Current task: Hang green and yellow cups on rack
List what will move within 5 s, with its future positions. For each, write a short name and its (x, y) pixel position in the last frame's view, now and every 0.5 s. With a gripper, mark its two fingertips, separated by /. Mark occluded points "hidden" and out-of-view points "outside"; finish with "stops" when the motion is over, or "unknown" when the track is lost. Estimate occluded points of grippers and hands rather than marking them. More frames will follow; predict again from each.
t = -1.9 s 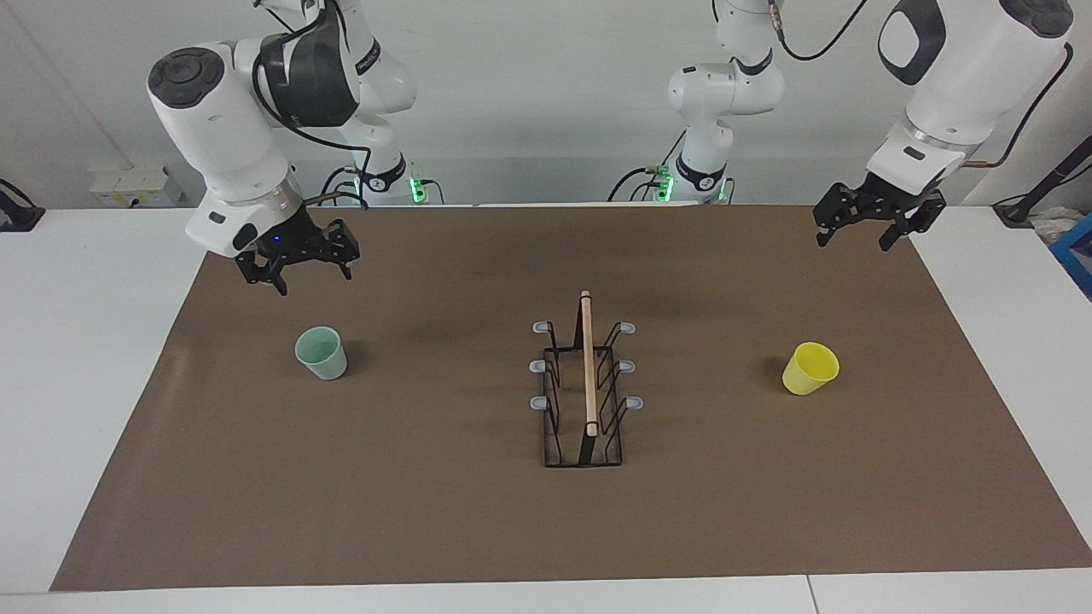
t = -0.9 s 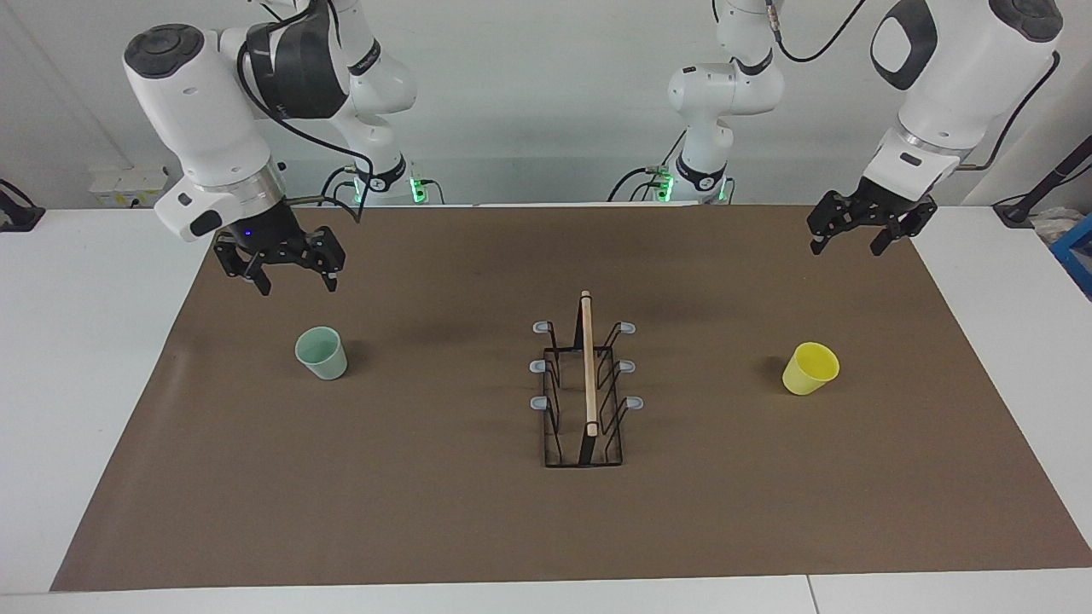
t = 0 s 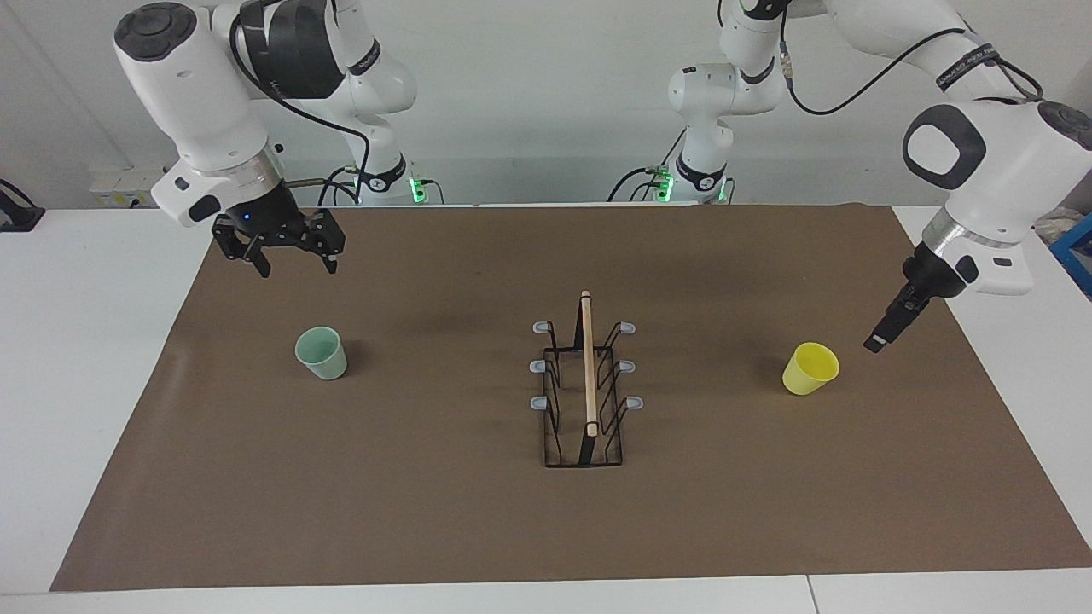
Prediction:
yellow cup: (810, 368) (810, 368) (810, 368) (810, 368) (810, 368) (810, 369) (808, 370) (804, 372) (801, 375) (796, 375) (789, 377)
robot's left gripper: (874, 348)/(893, 321) (873, 388)/(874, 354) (876, 420)/(864, 381) (871, 422)/(847, 381) (847, 413)/(820, 373) (842, 407)/(809, 370) (839, 408)/(804, 373) (826, 408)/(790, 373) (811, 410)/(777, 376) (801, 411)/(771, 378) (799, 409)/(778, 385)
robot's right gripper: (270, 272)/(331, 269) (269, 271)/(330, 268) (269, 271)/(331, 268) (270, 271)/(331, 268) (265, 270)/(327, 268) (268, 267)/(330, 266) (262, 259)/(323, 250) (275, 303)/(316, 274) (319, 345)/(338, 309) (348, 367)/(355, 328) (349, 373)/(352, 333)

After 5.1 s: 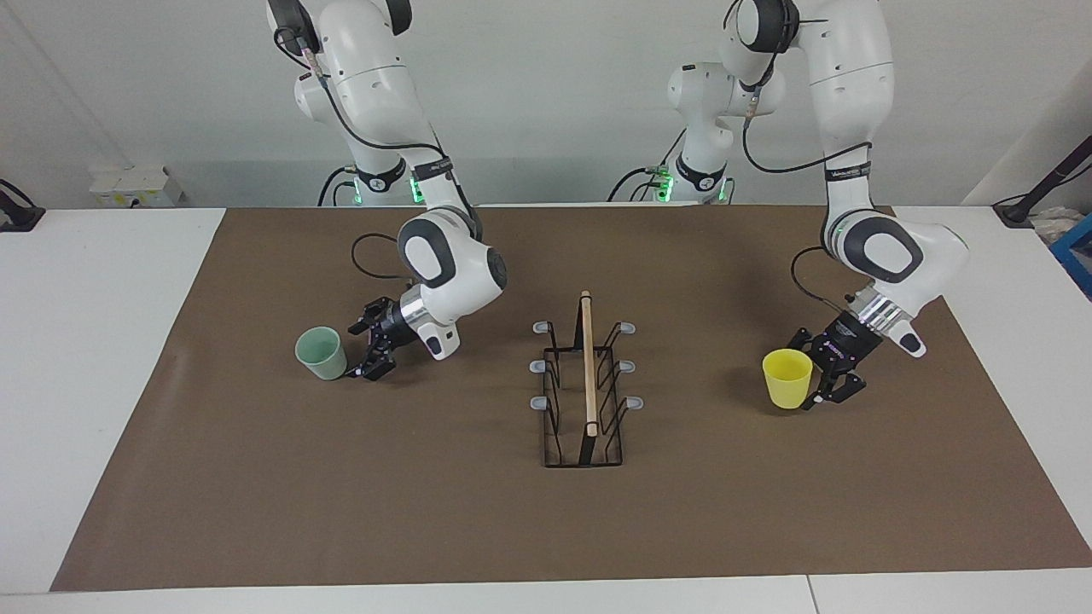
green cup: (321, 353) (321, 353) (318, 352) (315, 350) (310, 348) (310, 335) (344, 288) (387, 270) (449, 242) (451, 242) (475, 247)
yellow cup: (787, 377) (799, 366) (808, 347) (779, 327) (733, 317) (702, 316) (686, 329) (655, 327) (636, 326) (619, 343) (619, 344)
robot's left gripper: (804, 409)/(782, 386) (819, 399)/(797, 376) (836, 382)/(816, 359) (808, 357)/(794, 333) (756, 347)/(754, 324) (726, 342)/(738, 322) (705, 345)/(725, 331) (669, 339)/(693, 330) (645, 334)/(671, 326) (617, 325)/(657, 315) (639, 332)/(680, 323)
robot's right gripper: (350, 374)/(352, 335) (341, 379)/(339, 340) (322, 383)/(322, 344) (318, 384)/(316, 348) (313, 380)/(313, 355) (314, 366)/(319, 342) (355, 324)/(366, 301) (398, 303)/(413, 278) (459, 274)/(474, 246) (467, 271)/(483, 239) (489, 266)/(509, 235)

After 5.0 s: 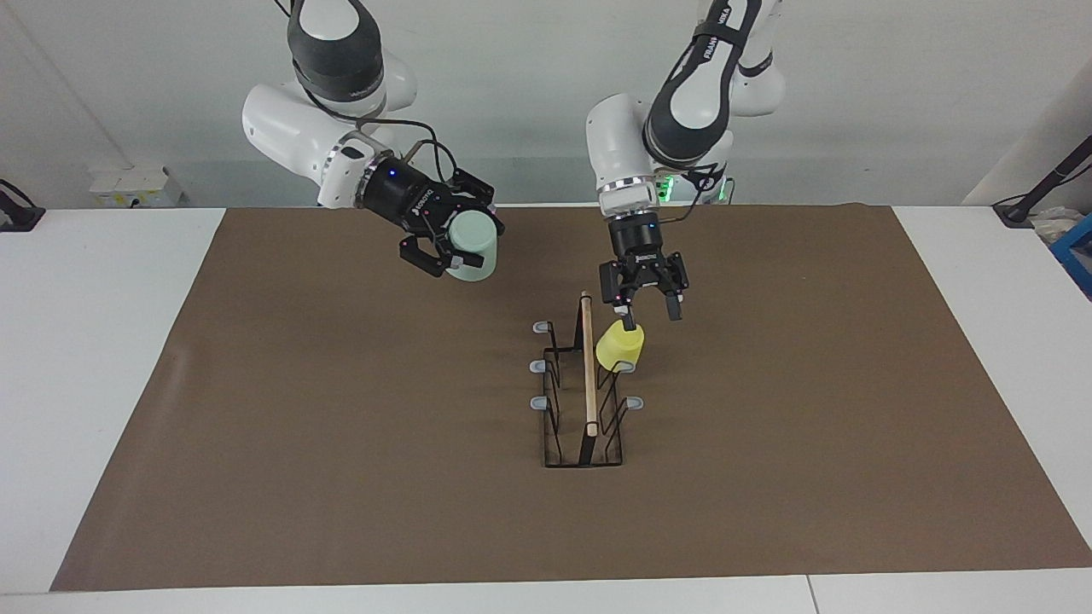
green cup: (473, 246) (508, 269) (534, 290) (543, 303) (548, 315) (545, 323) (541, 328) stops
robot's left gripper: (635, 331)/(677, 321) (689, 344)/(730, 337) (732, 345)/(762, 339) (786, 349)/(795, 340) (819, 351)/(827, 340) (831, 352)/(853, 338) (826, 328)/(875, 321) (816, 269)/(874, 269) (818, 238)/(875, 238) stops
robot's right gripper: (488, 266)/(508, 235) (520, 288)/(538, 260) (554, 306)/(571, 280) (560, 314)/(576, 290) (564, 327)/(578, 303) (561, 336)/(575, 312) (555, 341)/(569, 317) (542, 347)/(567, 310) (552, 318)/(578, 280) (512, 316)/(527, 278) (466, 313)/(468, 272)

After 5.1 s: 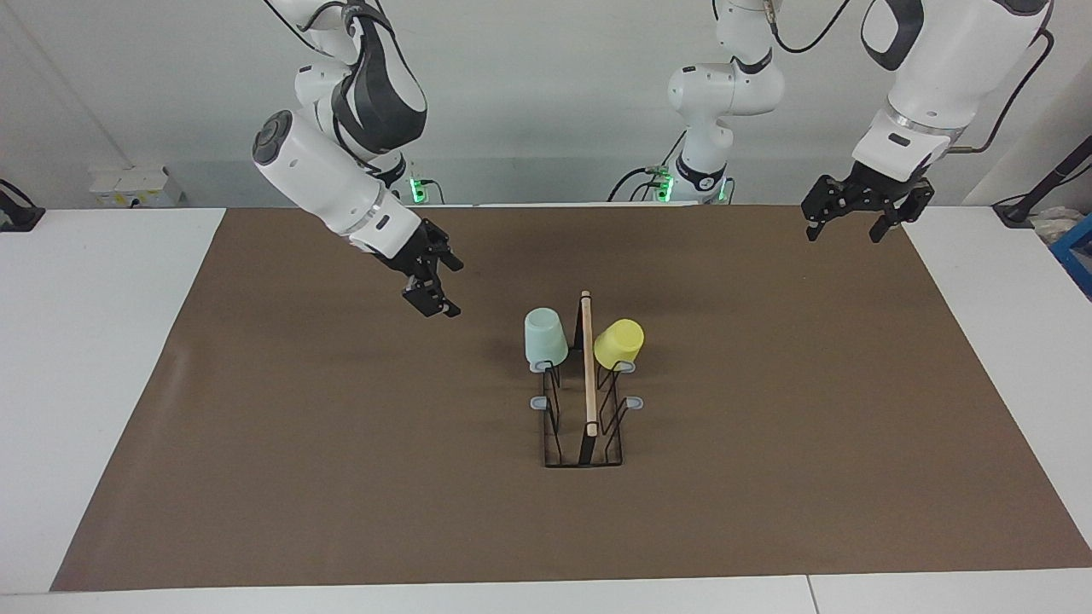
robot's right gripper: (455, 313)/(459, 271) (375, 329)/(401, 286) (297, 340)/(336, 302) (275, 323)/(327, 293) (275, 309)/(330, 287) (273, 309)/(329, 287) (273, 305)/(329, 284) (279, 301)/(336, 281) stops

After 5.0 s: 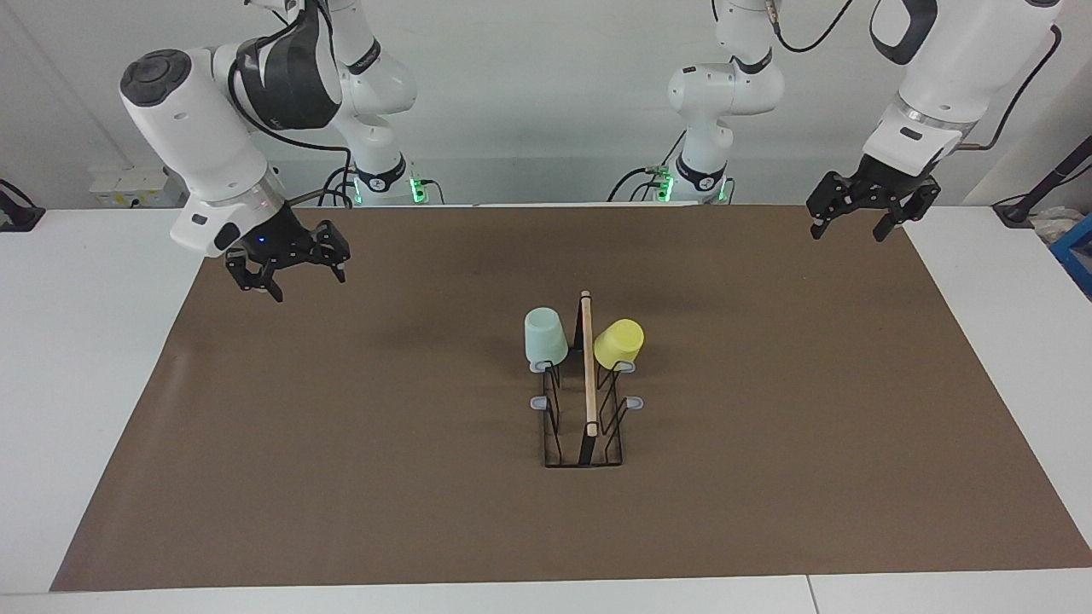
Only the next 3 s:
robot's right gripper: (283, 296)/(340, 279) (273, 289)/(333, 272) (271, 287)/(331, 271) (280, 261)/(340, 248) (297, 245)/(356, 240) (294, 248)/(353, 244) (290, 258)/(351, 254)

